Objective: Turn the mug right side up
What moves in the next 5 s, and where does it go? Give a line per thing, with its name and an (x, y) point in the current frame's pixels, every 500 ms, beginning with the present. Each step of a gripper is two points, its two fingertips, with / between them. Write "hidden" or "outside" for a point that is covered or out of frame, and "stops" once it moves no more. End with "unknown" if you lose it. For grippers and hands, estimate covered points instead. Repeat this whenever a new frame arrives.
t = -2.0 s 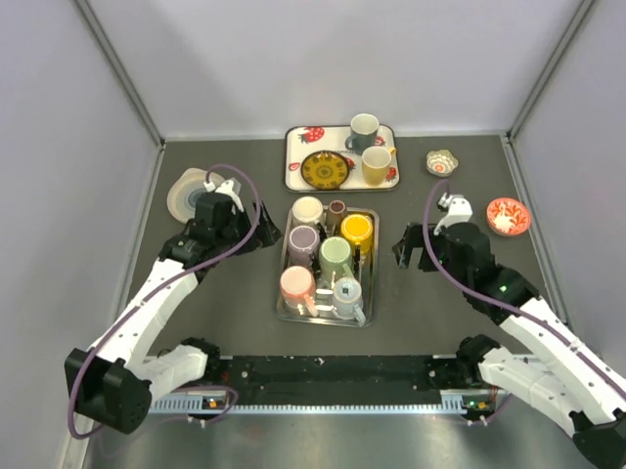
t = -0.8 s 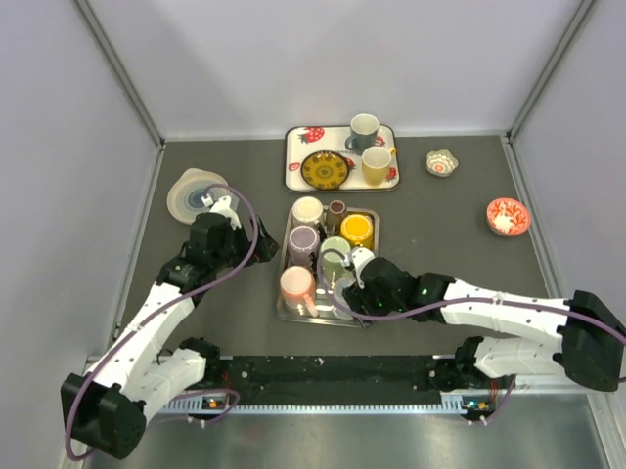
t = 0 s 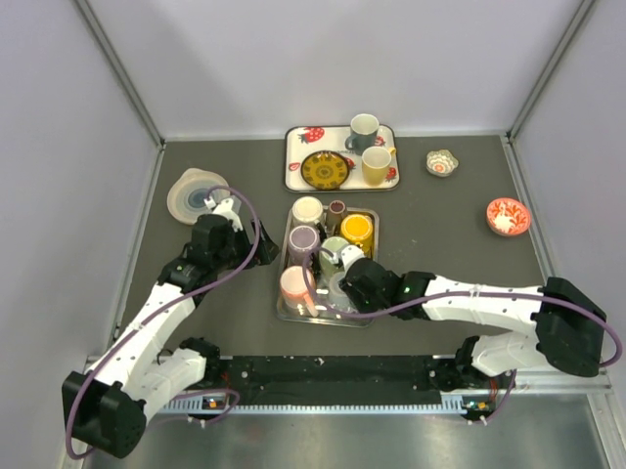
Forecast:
light blue footed mug: (344, 293) (347, 298) (351, 246) (339, 214) (325, 207) (323, 204) (328, 199) (314, 191) (282, 174) (256, 177) (260, 184)
robot's left gripper: (253, 255)/(279, 250) (252, 256)/(278, 251) (235, 239)/(264, 232) (280, 232)/(291, 236) (310, 243)/(314, 248) (321, 227)/(323, 228) (322, 220)/(323, 220) (324, 220)/(324, 220) (304, 214)/(305, 215) (252, 201)/(256, 200) (259, 199)/(262, 198)
robot's right gripper: (353, 303)/(356, 300) (358, 308)/(359, 307) (357, 280)/(358, 280) (346, 220)/(346, 220) (333, 223)/(333, 223) (330, 223)/(330, 223) (332, 219)/(332, 219) (332, 219)/(332, 219) (334, 241)/(343, 237) (368, 247)/(385, 244) (378, 254)/(396, 251)

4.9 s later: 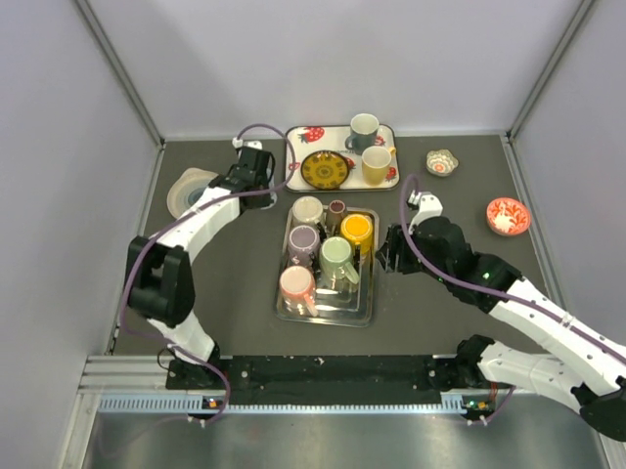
light green mug: (336, 259) (336, 259) (336, 259) (336, 259) (336, 259) (336, 259) (336, 259) (337, 259) (339, 262) (339, 256) (334, 222)
robot's left gripper: (258, 202)/(261, 201) (259, 194)/(262, 194) (246, 188)/(265, 185) (242, 210)/(271, 203) (240, 248)/(272, 242) (241, 252)/(265, 249) (250, 253)/(263, 252) (249, 255)/(265, 254) (248, 255)/(262, 253) (252, 248)/(278, 245) (288, 245)/(300, 254)
robot's right gripper: (378, 254)/(396, 250) (380, 254)/(400, 250) (380, 255)/(402, 250) (365, 272)/(386, 260) (344, 277)/(363, 263) (345, 271)/(360, 258) (343, 269)/(352, 261) (348, 268)/(350, 266) (351, 269)/(354, 268) (355, 268)/(358, 266) (351, 235)/(352, 235)

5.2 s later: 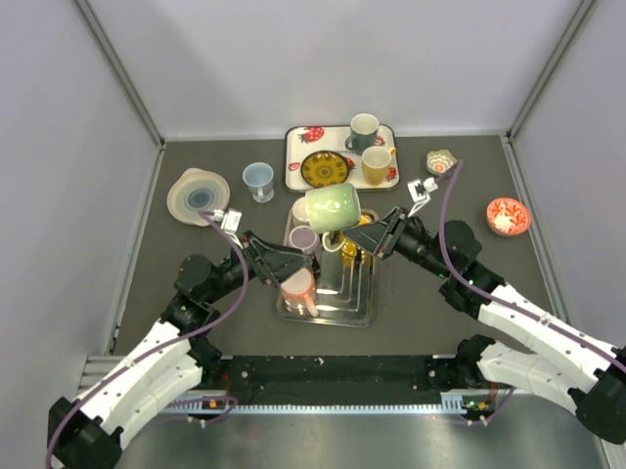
light green mug: (333, 210) (323, 208) (327, 205) (335, 201) (326, 205) (280, 207) (249, 222) stops
robot's left gripper: (301, 250)/(310, 256) (321, 242)/(325, 248) (328, 228)/(330, 231) (331, 223)/(331, 224) (322, 227)/(323, 228) (267, 211)/(271, 212) (238, 244)/(243, 244) (249, 246)/(254, 246) (250, 240)/(262, 237) (232, 232)/(257, 225) (230, 257)/(263, 250)
robot's right gripper: (343, 229)/(344, 229) (334, 228)/(335, 228) (335, 229)/(336, 229) (337, 227)/(338, 227) (338, 242)/(344, 237) (359, 248)/(376, 241) (372, 256)/(393, 250) (375, 260)/(398, 255) (375, 262)/(398, 255) (372, 261)/(396, 254) (354, 252)/(377, 247)

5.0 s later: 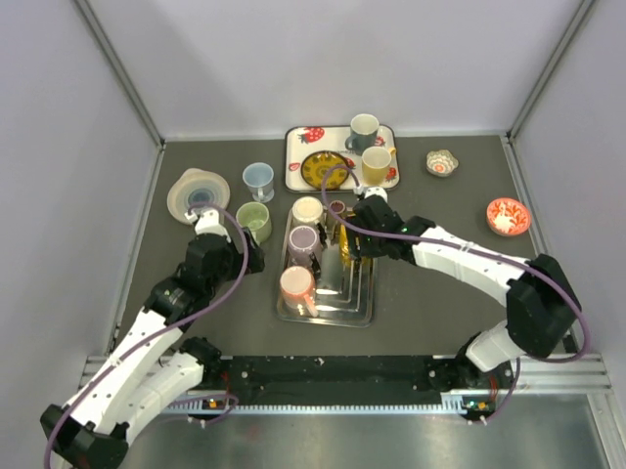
bright yellow mug with black handle: (356, 236) (356, 236) (356, 236) (356, 237) (358, 239) (353, 233) (338, 208) (329, 203) (328, 205) (332, 203) (338, 201)
robot's left gripper: (230, 259)/(262, 252) (235, 264)/(266, 259) (240, 265)/(269, 260) (243, 267)/(271, 262) (244, 267)/(272, 262) (257, 262)/(282, 259) (294, 250)/(303, 254) (315, 243)/(319, 251) (329, 229)/(332, 236) (333, 225)/(335, 228) (333, 225)/(334, 226)
robot's right gripper: (352, 251)/(375, 246) (350, 247)/(368, 243) (358, 247)/(366, 246) (361, 247)/(364, 246) (368, 253)/(370, 252) (363, 248)/(366, 247) (346, 228)/(347, 228) stops

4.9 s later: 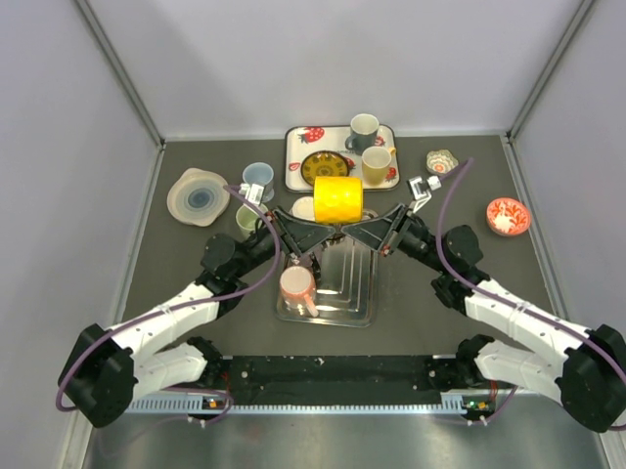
bright yellow mug with black handle: (337, 201) (342, 201) (330, 204) (273, 205) (210, 233) (195, 245) (212, 243) (224, 235) stops
robot's left gripper: (333, 224)/(334, 226) (335, 225)/(336, 226) (322, 226)/(324, 228) (258, 219)/(262, 219) (200, 257)/(206, 255) (191, 266)/(196, 263) (209, 254)/(213, 251) (223, 249)/(228, 246) (210, 261)/(230, 250) (195, 256)/(226, 238) (223, 267)/(253, 256)
robot's right gripper: (342, 227)/(342, 227) (342, 228)/(343, 228) (336, 241)/(342, 236) (347, 250)/(355, 244) (359, 251)/(370, 246) (362, 258)/(374, 252) (363, 262)/(375, 256) (363, 261)/(375, 256) (361, 263)/(374, 258) (358, 243)/(383, 238) (345, 245)/(370, 242)

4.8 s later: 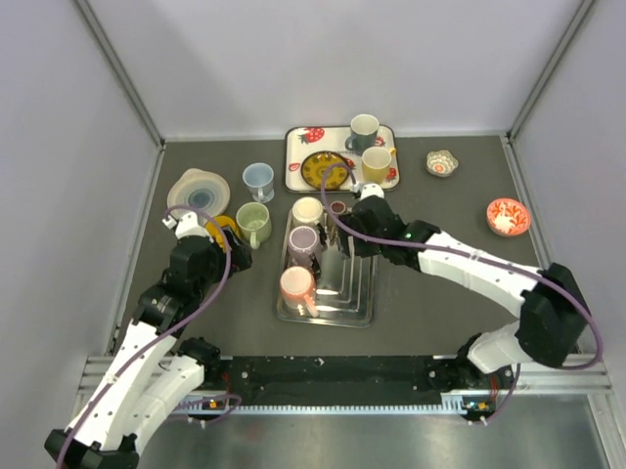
brown patterned mug: (336, 217) (336, 217) (336, 217) hidden hidden hidden hidden (355, 232) (337, 211) (328, 210) (326, 212)
robot's left gripper: (218, 260)/(249, 248) (225, 269)/(254, 257) (226, 271)/(255, 259) (228, 272)/(257, 260) (230, 272)/(258, 261) (232, 274)/(259, 263) (232, 274)/(260, 263) (252, 257)/(276, 251) (283, 246)/(293, 249) (307, 244)/(310, 248) (318, 233)/(321, 238)
robot's right gripper: (342, 246)/(368, 240) (337, 230)/(353, 231) (332, 230)/(344, 231) (333, 230)/(341, 231) (336, 229)/(341, 230) (340, 231)/(340, 231) (362, 243)/(362, 243) (358, 248)/(358, 248) (335, 225)/(335, 225) (325, 227)/(325, 227) (324, 230)/(324, 230)

